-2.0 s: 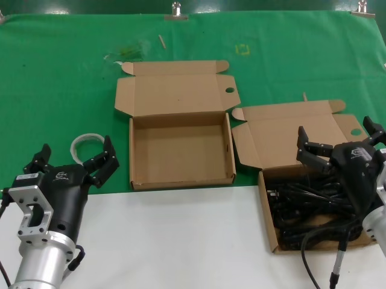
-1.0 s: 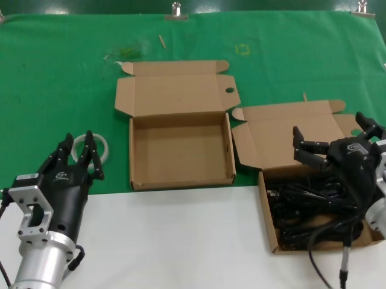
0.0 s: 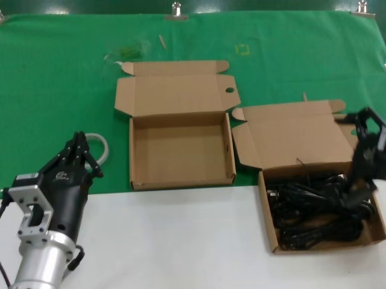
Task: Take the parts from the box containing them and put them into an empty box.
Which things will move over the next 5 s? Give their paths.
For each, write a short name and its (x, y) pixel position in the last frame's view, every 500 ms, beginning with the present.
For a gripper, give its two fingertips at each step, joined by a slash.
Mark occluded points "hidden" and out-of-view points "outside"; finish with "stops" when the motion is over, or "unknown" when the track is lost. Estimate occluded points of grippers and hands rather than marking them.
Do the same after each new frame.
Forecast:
bundled black power cord: (326, 200) (326, 200) (326, 200) (326, 200) (326, 200) (326, 200) (326, 200) (326, 201) (326, 203) (328, 195) (304, 171)
robot's right gripper: (320, 185)/(337, 125) (369, 244)/(349, 179) (375, 247)/(349, 187) (361, 226)/(339, 171) (357, 222)/(335, 168) (359, 224)/(337, 171) (358, 227)/(339, 185) (352, 221)/(341, 196) (347, 211)/(343, 202) (350, 198)/(348, 192) (327, 171)/(325, 165)

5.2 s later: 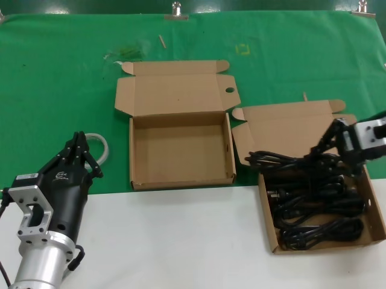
bundled black power cord: (294, 162) (242, 151) (199, 148) (181, 149) (183, 152) (186, 154) stops
robot's left gripper: (76, 134)/(81, 133) (76, 134)/(81, 133) (76, 134)/(81, 133) (76, 134)/(81, 133) (76, 134)/(81, 133) (76, 134)/(81, 133) (76, 134)/(81, 133) (76, 134)/(81, 133) (73, 135)/(84, 133) (61, 138)/(95, 134) (50, 144)/(104, 137)
robot's right gripper: (312, 165)/(310, 159) (261, 149)/(259, 144) (215, 154)/(213, 148) (196, 150)/(195, 145) (201, 155)/(199, 150) (205, 155)/(202, 147) (209, 150)/(204, 130) (216, 157)/(205, 118) (219, 162)/(206, 112) (204, 162)/(200, 106) (192, 153)/(208, 98)

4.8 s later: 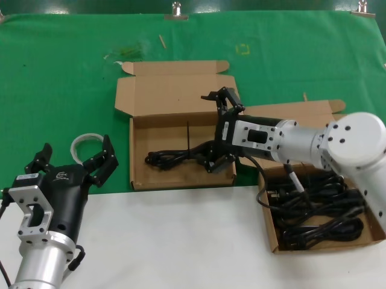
robot's left gripper: (52, 142)/(102, 136) (46, 146)/(106, 138) stops
robot's right gripper: (194, 157)/(203, 101) (197, 145)/(226, 94) (223, 134)/(268, 96) (268, 129)/(325, 108) (299, 130)/(361, 120) stops

